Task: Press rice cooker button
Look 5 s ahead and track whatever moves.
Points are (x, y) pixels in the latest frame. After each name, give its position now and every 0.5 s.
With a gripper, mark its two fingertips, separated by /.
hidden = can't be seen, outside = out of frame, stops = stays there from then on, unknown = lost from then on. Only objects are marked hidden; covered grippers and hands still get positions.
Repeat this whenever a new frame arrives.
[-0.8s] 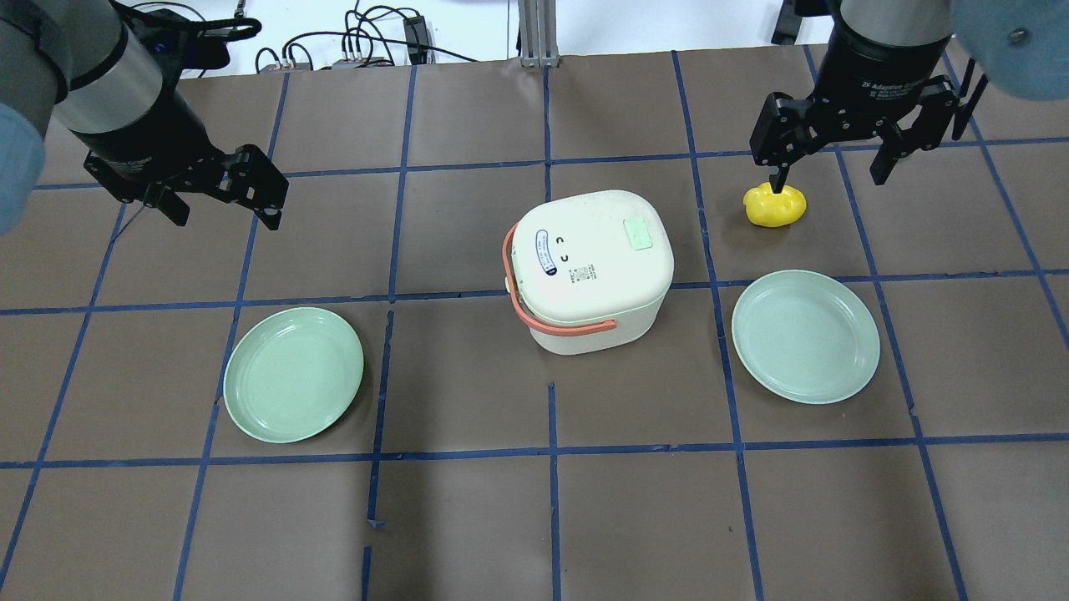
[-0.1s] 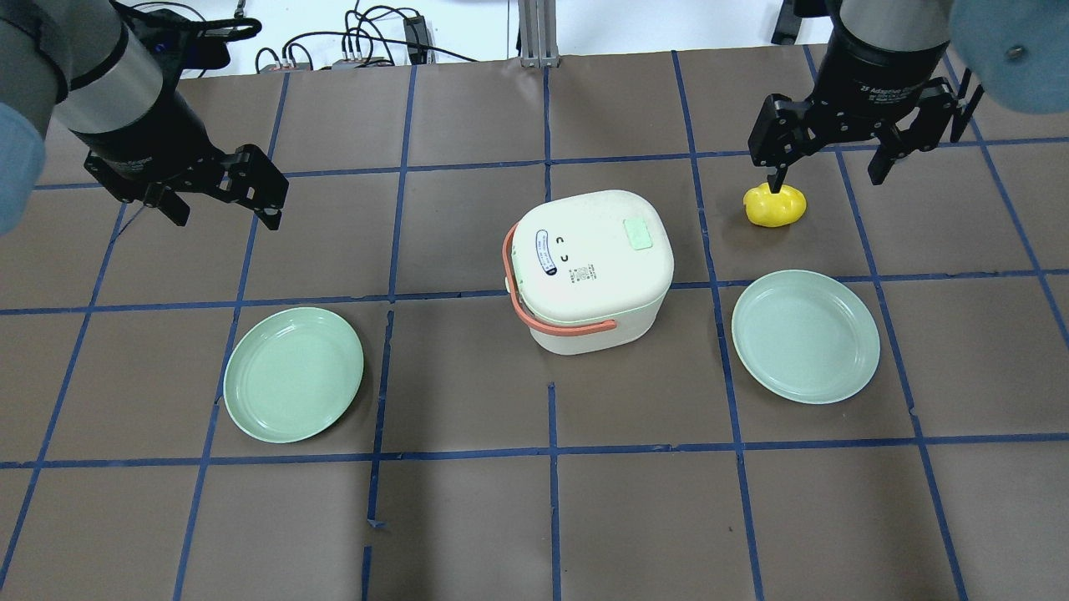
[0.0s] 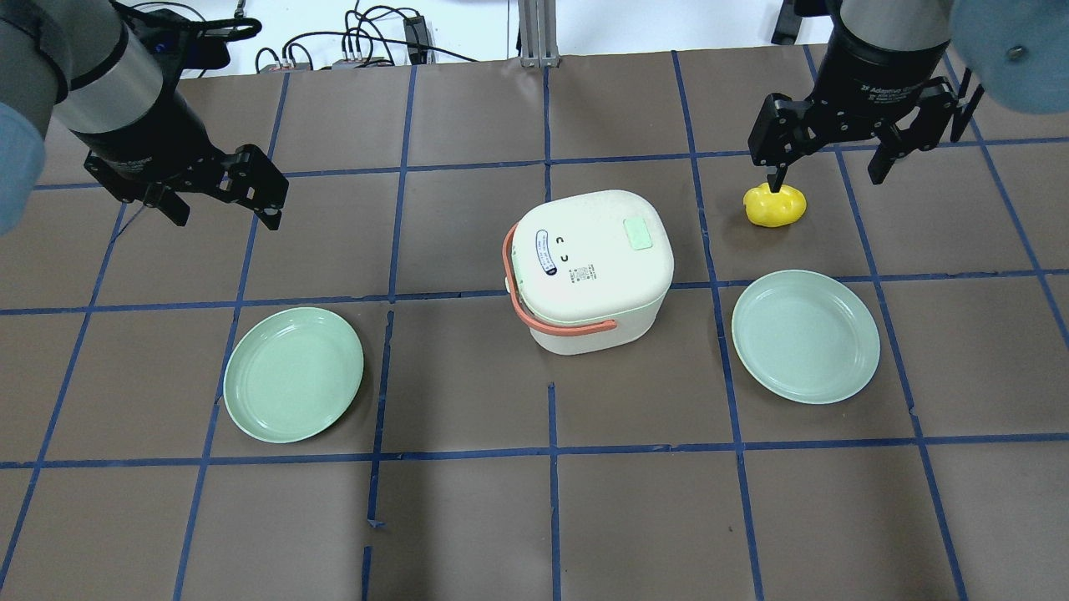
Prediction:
robot's right gripper: (776, 186)/(870, 179) (775, 184)/(869, 178) (775, 184)/(868, 177) (763, 185)/(856, 180) (670, 196)/(755, 193) (645, 235)/(666, 235) (642, 226)/(644, 226) stops

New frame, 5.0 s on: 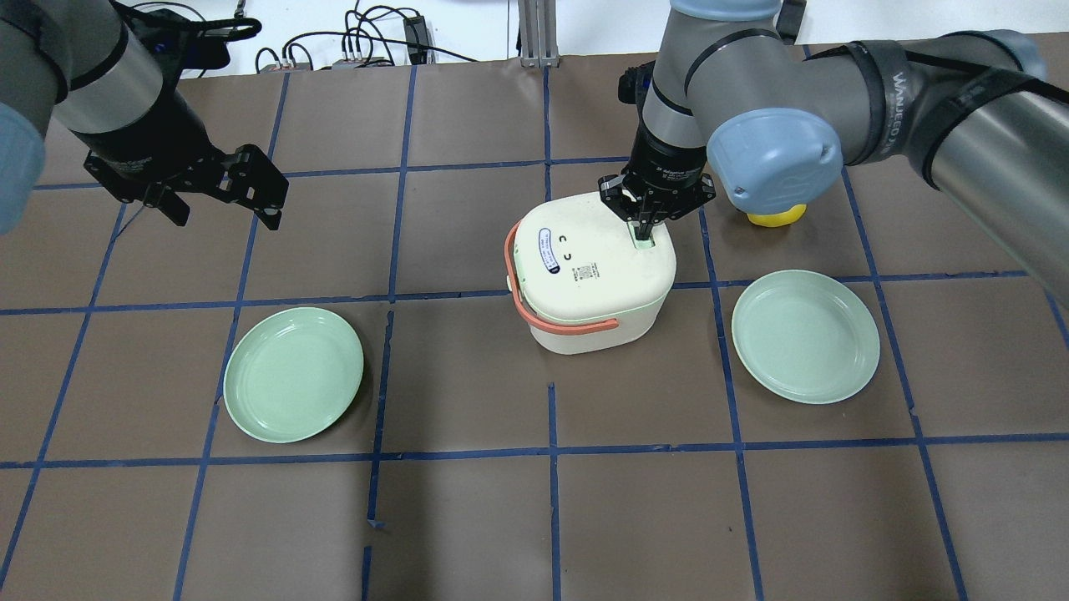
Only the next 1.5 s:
robot's right gripper: (639, 232)/(640, 232) (638, 216)/(657, 216) (678, 146)/(765, 142) (718, 142)/(806, 134)

